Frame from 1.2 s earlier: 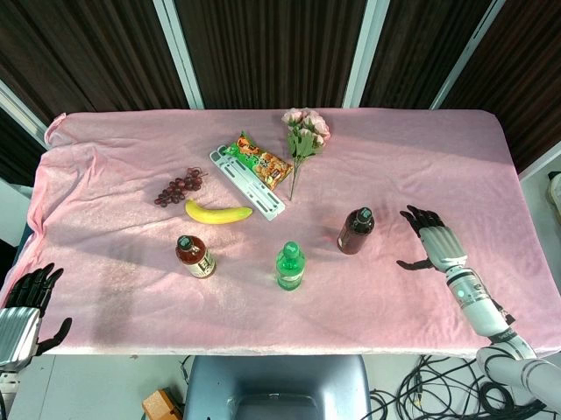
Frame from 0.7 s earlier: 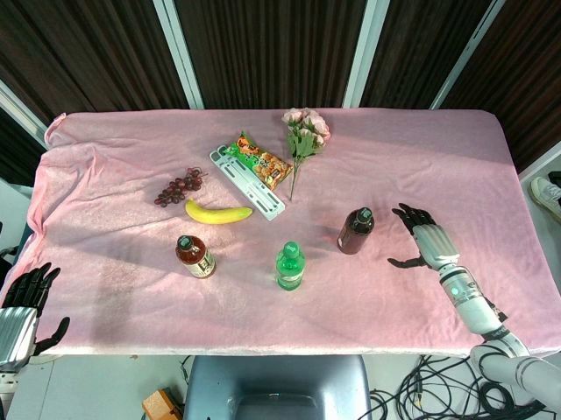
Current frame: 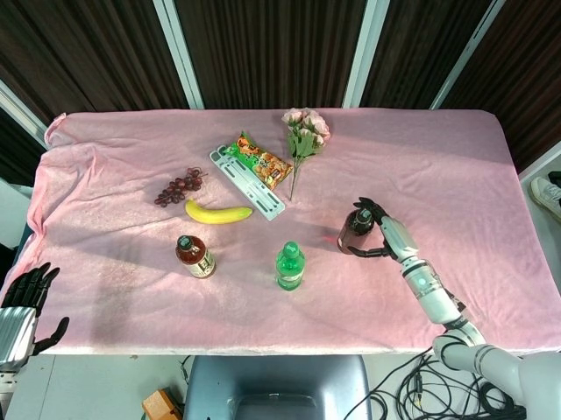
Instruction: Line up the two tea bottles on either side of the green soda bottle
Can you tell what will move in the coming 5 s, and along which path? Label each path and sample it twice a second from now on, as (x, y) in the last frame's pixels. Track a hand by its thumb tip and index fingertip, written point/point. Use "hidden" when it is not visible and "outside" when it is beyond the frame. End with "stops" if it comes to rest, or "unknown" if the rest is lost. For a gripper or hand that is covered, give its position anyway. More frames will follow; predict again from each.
dark purple tea bottle: (356, 231) (356, 234) (335, 254) (325, 266) (325, 271) stops
amber tea bottle with cream label: (195, 256) (195, 256) (195, 256) (195, 256) (195, 256) (195, 256) (195, 256) (195, 256) (195, 256) (200, 258) (213, 264)
left robot hand: (67, 318)/(59, 268) (67, 318)/(59, 268) (68, 318)/(58, 268) (66, 318)/(57, 269) (67, 318)/(58, 269) (67, 318)/(59, 268) (110, 304)/(101, 253) (158, 280)/(149, 242) (188, 271)/(179, 235) (203, 271)/(199, 237) (220, 274)/(220, 246)
right robot hand: (348, 248)/(354, 204) (345, 242)/(359, 213) (324, 264)/(332, 232) (315, 277)/(321, 245) (317, 281)/(322, 247) (330, 286)/(334, 235) (395, 321)/(395, 264) (411, 331)/(411, 273) (411, 334)/(411, 275) (412, 336)/(410, 277) (411, 340)/(406, 281)

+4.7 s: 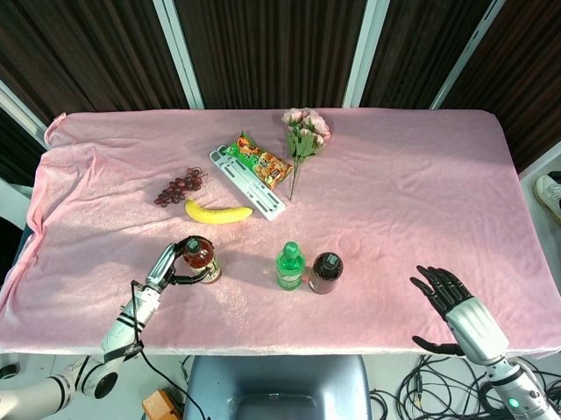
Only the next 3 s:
amber tea bottle with cream label: (202, 260) (219, 267) (243, 270) (254, 270) (255, 270) (256, 274) (257, 275)
left robot hand: (209, 270)/(207, 240) (227, 278)/(229, 250) (252, 281)/(256, 254) (264, 280)/(265, 251) (264, 280)/(263, 240) (255, 283)/(252, 233) (156, 288)/(153, 239)
right robot hand: (413, 337)/(410, 278) (410, 342)/(404, 283) (411, 343)/(405, 283) (413, 344)/(408, 284) (414, 345)/(408, 285) (414, 343)/(408, 285) (438, 324)/(442, 266)

